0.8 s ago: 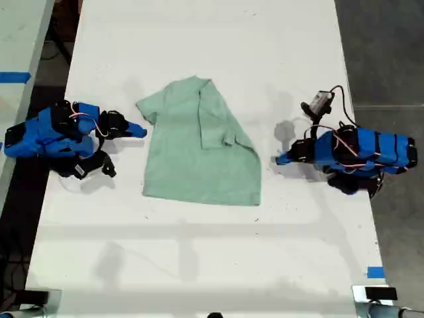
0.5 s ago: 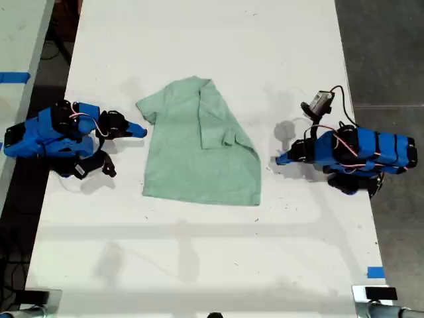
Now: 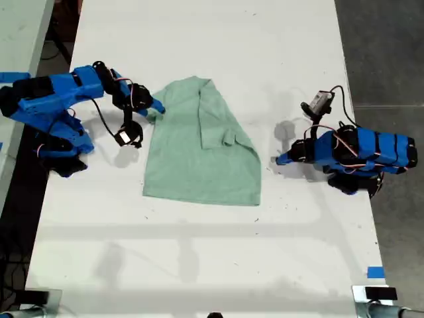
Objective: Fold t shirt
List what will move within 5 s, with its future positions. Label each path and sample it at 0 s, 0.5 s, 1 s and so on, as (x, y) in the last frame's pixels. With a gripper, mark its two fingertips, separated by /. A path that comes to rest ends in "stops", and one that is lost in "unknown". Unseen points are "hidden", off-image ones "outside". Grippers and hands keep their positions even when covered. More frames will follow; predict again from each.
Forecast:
robot's left gripper: (158, 105)/(168, 103) (143, 94)/(154, 93) (163, 89)/(163, 89) (185, 90)/(194, 88) (148, 112)/(148, 112) (151, 140)/(151, 140) stops

